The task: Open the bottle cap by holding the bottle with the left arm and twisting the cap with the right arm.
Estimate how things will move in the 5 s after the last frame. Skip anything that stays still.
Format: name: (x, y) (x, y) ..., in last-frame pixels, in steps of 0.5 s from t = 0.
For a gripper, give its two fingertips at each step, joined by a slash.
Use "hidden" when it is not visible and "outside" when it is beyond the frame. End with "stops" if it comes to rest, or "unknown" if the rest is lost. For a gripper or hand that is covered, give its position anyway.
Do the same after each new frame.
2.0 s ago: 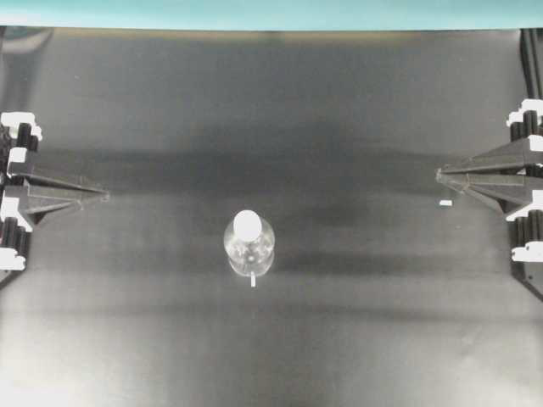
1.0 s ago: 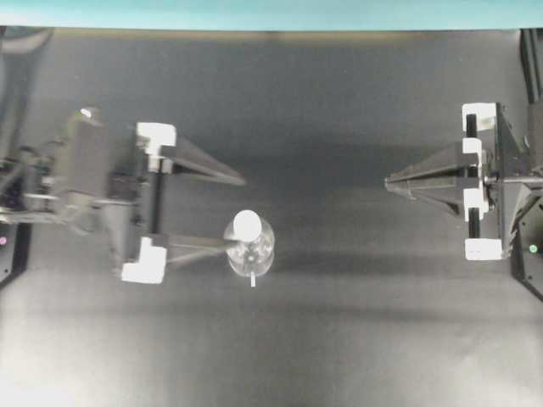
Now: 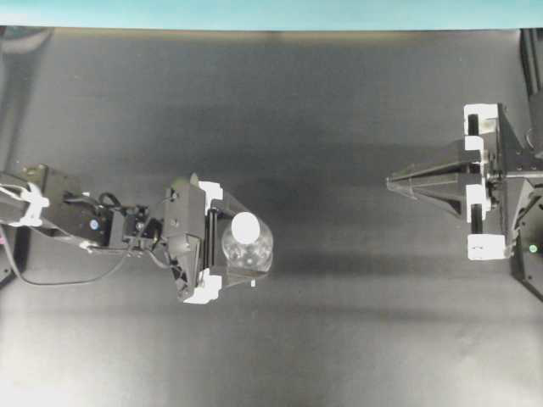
robot's left gripper: (279, 220)/(276, 276) (276, 228)/(274, 279) (268, 234)/(266, 278) stops
robot's right gripper: (397, 186)/(397, 178) (390, 208)/(391, 201) (341, 248)/(364, 197) (233, 227)/(282, 191) (222, 242)/(271, 206) (231, 237)/(261, 215) (238, 238)/(257, 213) (253, 238)/(252, 207) (258, 236)/(247, 207) (262, 237)/(249, 207) (279, 248)/(266, 188)

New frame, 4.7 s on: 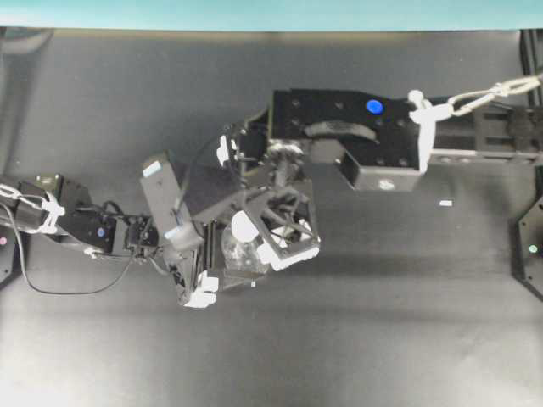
robot's right gripper: (275, 250)/(252, 194) (254, 234)/(280, 178) (223, 245)/(270, 200) (230, 249)/(274, 207) (237, 237)/(261, 215) (248, 238)/(258, 208) (257, 240)/(249, 209) (259, 241)/(247, 211) (262, 247)/(245, 206) (264, 250)/(253, 188) (236, 239)/(264, 178)

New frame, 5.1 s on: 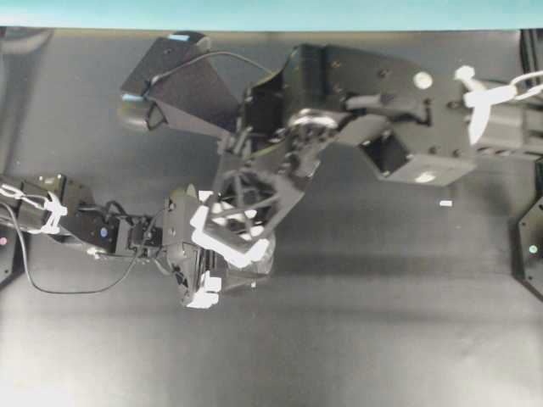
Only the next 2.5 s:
robot's right gripper: (233, 238)/(264, 179) (233, 243)/(269, 192) (237, 252)/(272, 207) (244, 241)/(264, 216) (264, 243)/(267, 212) (273, 244)/(263, 213)

